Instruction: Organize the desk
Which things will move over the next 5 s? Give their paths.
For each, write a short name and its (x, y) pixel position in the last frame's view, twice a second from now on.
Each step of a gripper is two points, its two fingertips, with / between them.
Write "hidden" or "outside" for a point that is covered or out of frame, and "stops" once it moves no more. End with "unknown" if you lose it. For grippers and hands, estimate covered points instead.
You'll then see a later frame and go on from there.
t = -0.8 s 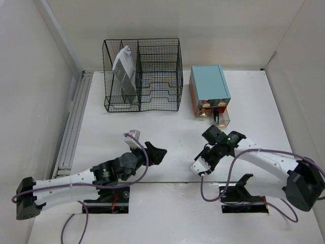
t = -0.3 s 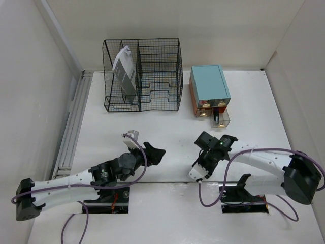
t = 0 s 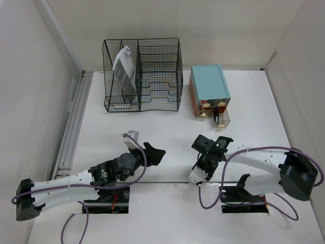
robot's right gripper: (207, 170)/(201, 166) (204, 169)/(200, 166) (202, 168)/(198, 165) (191, 148)/(190, 143) (217, 108)/(219, 104) (214, 111)/(216, 107) (215, 112)/(217, 108) (216, 118)/(219, 110) (220, 111)/(220, 111) (221, 126)/(221, 126) (219, 118)/(219, 118)

